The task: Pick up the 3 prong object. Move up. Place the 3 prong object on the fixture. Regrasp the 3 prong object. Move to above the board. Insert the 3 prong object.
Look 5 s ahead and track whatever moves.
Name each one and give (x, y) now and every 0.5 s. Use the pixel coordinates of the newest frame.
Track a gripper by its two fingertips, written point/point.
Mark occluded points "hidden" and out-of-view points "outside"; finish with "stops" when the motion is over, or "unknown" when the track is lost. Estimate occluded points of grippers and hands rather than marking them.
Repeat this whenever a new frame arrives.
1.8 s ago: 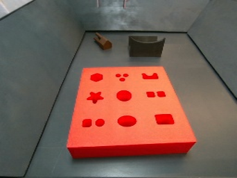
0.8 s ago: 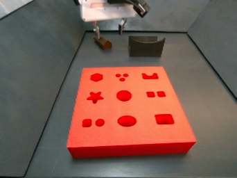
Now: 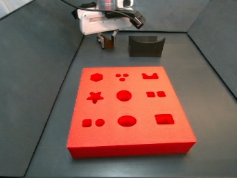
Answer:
brown three-prong object: (106, 41) (107, 41) (106, 40) (107, 34) (108, 24) (107, 11) (110, 1) (119, 3) (132, 8) (142, 7) (149, 6)
gripper: (114, 45)/(104, 47) (114, 45)/(106, 47) (113, 43)/(105, 45) (114, 40)/(106, 42) (115, 28)/(106, 30) (115, 14)/(106, 16) (115, 0)/(105, 2) (126, 8)/(114, 9) (140, 15)/(128, 16) (150, 17)/(137, 18) (158, 7)/(146, 9)

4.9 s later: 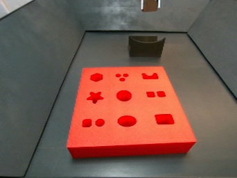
brown three-prong object: (150, 4) (149, 11) (148, 18) (147, 24) (147, 34) (147, 36) stops
gripper: (157, 9)/(145, 10) (157, 5)/(145, 5) (157, 5)/(145, 5) (154, 25)/(143, 24) (154, 38)/(144, 37) (158, 39)/(139, 38) (164, 26)/(140, 26) (167, 9)/(141, 8) (171, 1)/outside (170, 2)/outside (168, 2)/outside

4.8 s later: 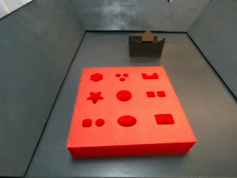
brown three-prong object: (147, 37) (147, 37) (147, 37) (147, 37) (147, 37) (147, 37) (147, 37) hidden hidden (149, 14) (148, 0)
gripper: (169, 2)/outside (167, 1)/outside outside outside (163, 2)/(137, 1) (158, 21)/(135, 21) (156, 36)/(135, 37) (157, 39)/(135, 40) (151, 36)/(142, 37) (153, 16)/(143, 17) outside

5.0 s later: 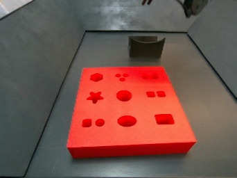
brown three-prong object: (148, 0) hidden hidden hidden hidden hidden hidden (126, 0) (125, 8) (124, 21) (123, 35)
gripper: outside outside outside outside outside outside outside outside outside (135, 19)/(118, 15) (133, 35)/(120, 30)

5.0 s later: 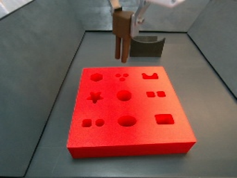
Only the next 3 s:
brown three-prong object: (123, 35) (121, 41) (122, 53) (121, 56) (122, 59) (124, 61) (126, 64)
gripper: (133, 35)/(120, 30) (131, 43)/(120, 37) (131, 53)/(121, 47) (131, 56)/(121, 49) (130, 59)/(120, 52) (131, 60)/(121, 53) (134, 68)/(124, 61)

